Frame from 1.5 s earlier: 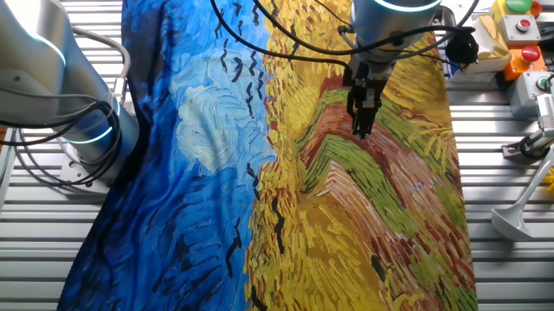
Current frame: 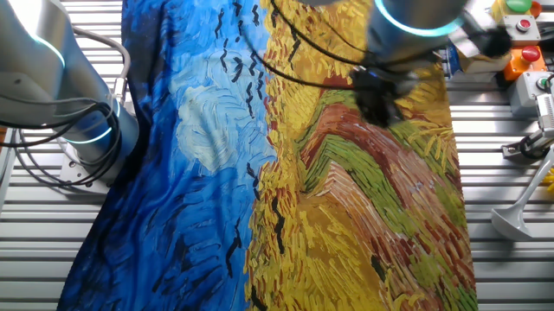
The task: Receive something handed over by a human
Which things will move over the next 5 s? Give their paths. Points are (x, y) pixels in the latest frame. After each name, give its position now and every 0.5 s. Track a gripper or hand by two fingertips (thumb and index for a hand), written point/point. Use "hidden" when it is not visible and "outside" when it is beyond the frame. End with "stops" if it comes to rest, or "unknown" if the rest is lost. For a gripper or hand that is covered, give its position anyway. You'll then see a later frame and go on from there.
green caterpillar toy: hidden hidden (375, 50) (372, 57) (371, 62) (376, 54) (379, 50) (378, 55) (377, 69) (377, 74) (377, 76)
human hand: outside outside (375, 30)/(353, 44) (373, 37)/(347, 49) (376, 40)/(351, 62) (381, 36)/(359, 58) (385, 32)/(361, 54) (382, 35)/(360, 58) (380, 43)/(357, 64) (379, 44)/(359, 68) (380, 42)/(359, 70)
gripper: (372, 123)/(372, 124) (381, 130)/(381, 130) (375, 113)/(376, 115) (373, 88)/(385, 108) (370, 74)/(389, 108) (373, 81)/(383, 104) (382, 83)/(386, 93) (371, 83)/(383, 98) (366, 77)/(388, 96) (373, 81)/(383, 92) (374, 86)/(385, 98)

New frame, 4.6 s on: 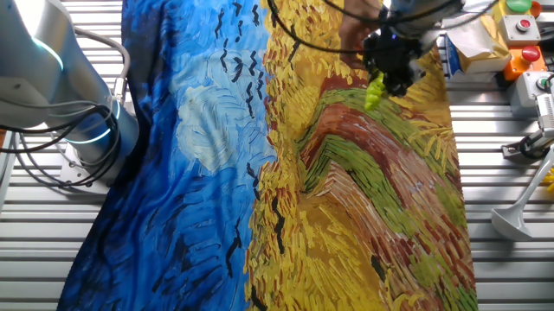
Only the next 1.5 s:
green caterpillar toy: (377, 74) (377, 77) (377, 81) (377, 86)
gripper: (373, 84)/(382, 93) (374, 87)/(383, 96) (374, 89)/(383, 98) (372, 106)/(381, 115)

